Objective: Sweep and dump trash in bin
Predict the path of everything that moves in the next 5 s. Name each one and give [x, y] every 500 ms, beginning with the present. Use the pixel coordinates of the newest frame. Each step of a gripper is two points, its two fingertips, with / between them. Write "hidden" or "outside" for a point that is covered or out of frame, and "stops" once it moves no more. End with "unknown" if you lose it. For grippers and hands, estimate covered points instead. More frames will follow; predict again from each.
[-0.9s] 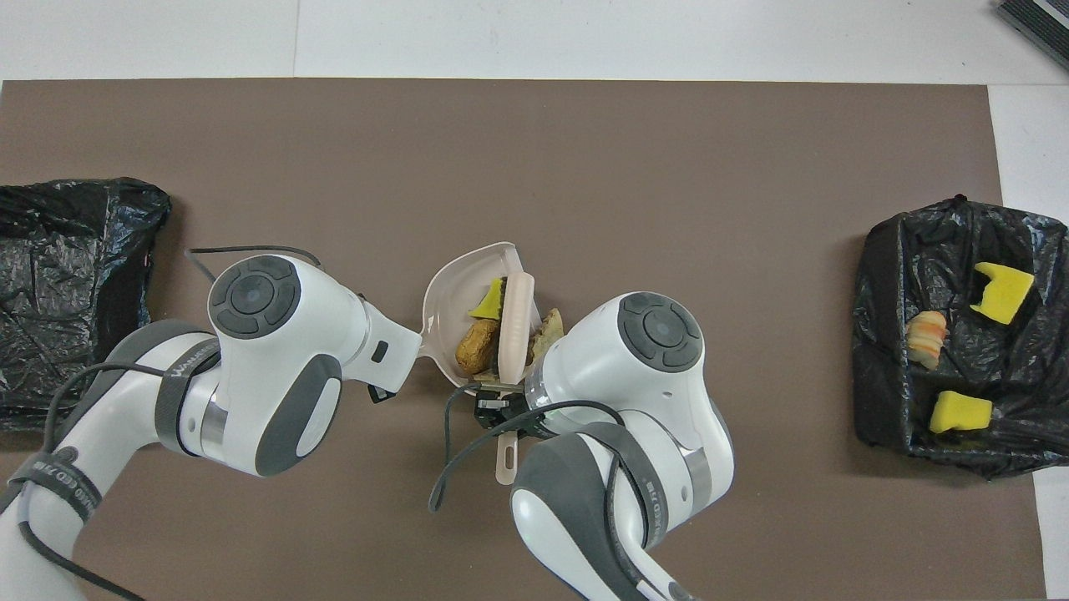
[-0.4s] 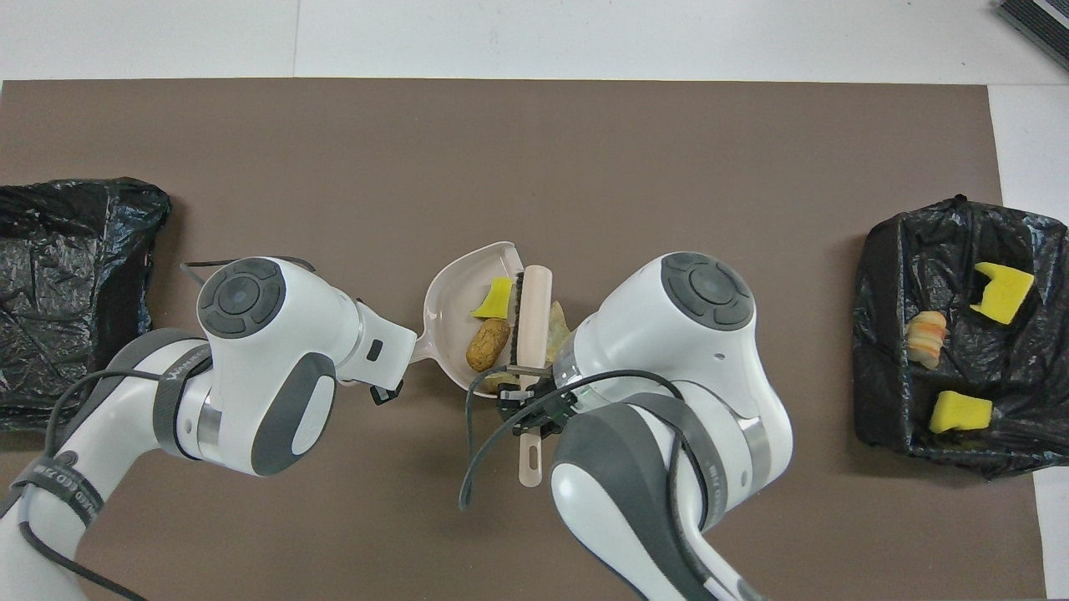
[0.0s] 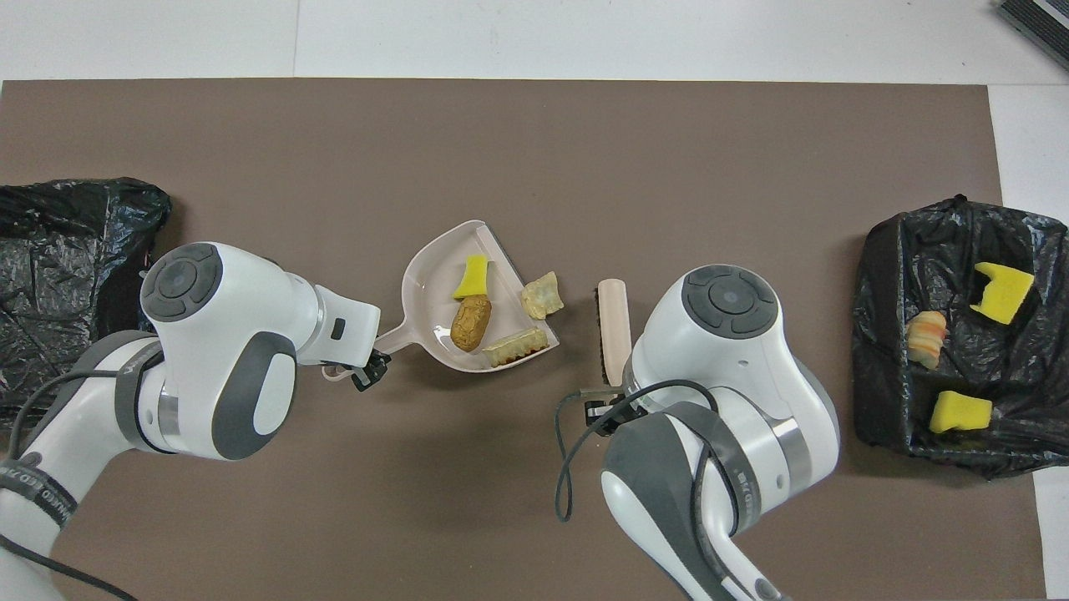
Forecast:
beige dustpan: [456, 307] [454, 306] [458, 310] [457, 303] [425, 276] [350, 246] [119, 257] [23, 299] [7, 338] hidden hidden
beige hand brush: [615, 382] [616, 385] [571, 384] [522, 385] [576, 375] [595, 396] [545, 460] [525, 483] stops
yellow sponge piece: [473, 277] [470, 276] [475, 281] [468, 257] [421, 222] [335, 190] [79, 213] hidden hidden hidden hidden
brown nugget: [471, 322] [471, 321] [475, 325] [462, 298] [420, 265] [342, 235] [87, 253] hidden [0, 289] [23, 292] [23, 292]
small striped pastry piece: [541, 296] [537, 291] [538, 299] [517, 293] [472, 258] [395, 218] [143, 221] [24, 264] [39, 291] [70, 289] [70, 289]
pale oblong bread piece: [516, 346] [513, 344] [510, 351] [472, 339] [433, 310] [363, 281] [117, 291] hidden [2, 352] [30, 336] [29, 339]
robot's left gripper: [381, 356]/[372, 339] [386, 358]/[376, 341] [385, 359]/[375, 341] [383, 351]/[373, 334] [346, 334]/[332, 320] [162, 334]/[142, 323] outside outside outside outside outside
robot's right gripper: [639, 433]/[620, 434] [627, 432]/[609, 435] [572, 444]/[555, 450] [539, 449]/[521, 455] [629, 433]/[609, 437] [580, 500]/[560, 502] [544, 532]/[525, 534] [556, 527]/[513, 531] [609, 482]/[534, 491] [734, 401]/[651, 424] [900, 321]/[814, 350]

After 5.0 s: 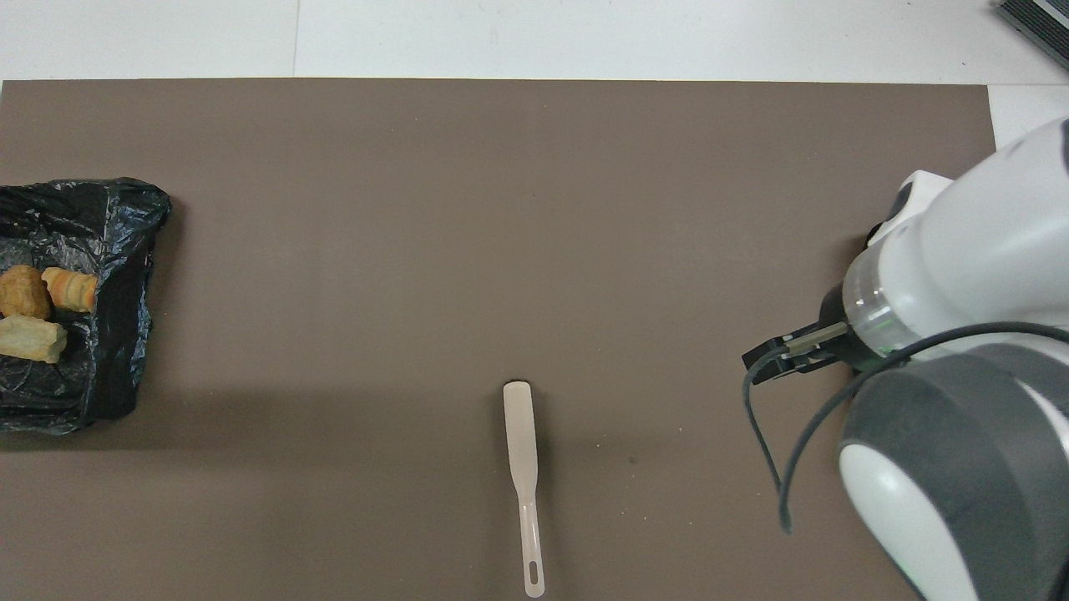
beige dustpan: hidden hidden [27, 268] [117, 194] [315, 196] [469, 217] [531, 249] stops
robot's left gripper: outside outside outside [106, 272]/[77, 259] [387, 274]/[361, 271] [532, 314]/[510, 312] [531, 323]/[511, 322] [528, 307]/[479, 309] [413, 259]/[345, 268] [267, 283]/[188, 281] [176, 307]/[81, 304]
robot's right gripper: [908, 318]/[822, 348] [1011, 283]/[914, 297] [1045, 286]/[949, 287] [1042, 294]/[946, 293] [1024, 295]/[932, 289] [1024, 282]/[931, 276] stops

